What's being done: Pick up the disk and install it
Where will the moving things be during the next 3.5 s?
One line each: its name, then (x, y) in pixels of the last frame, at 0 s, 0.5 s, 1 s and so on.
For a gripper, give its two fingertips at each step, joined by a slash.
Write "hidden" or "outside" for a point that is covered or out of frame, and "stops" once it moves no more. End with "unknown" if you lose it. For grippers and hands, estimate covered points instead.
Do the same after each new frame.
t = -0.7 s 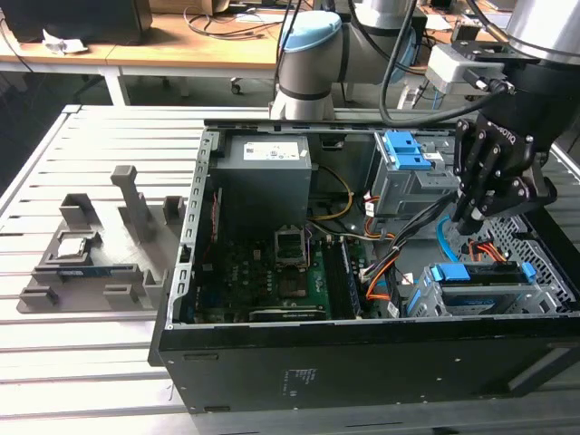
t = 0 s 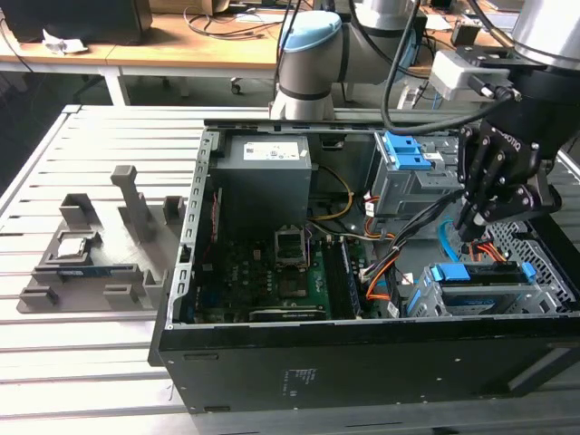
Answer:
blue SATA cable: (446, 240) (454, 239) (458, 239) (460, 239) (460, 239) (460, 239) (464, 240) (467, 240)
black robot gripper: (466, 241)/(460, 229) (477, 255)/(471, 243) (482, 263)/(477, 252) (484, 269)/(478, 257) (484, 270)/(478, 259) (483, 271)/(478, 259) (487, 255)/(480, 242) (489, 246)/(482, 231)

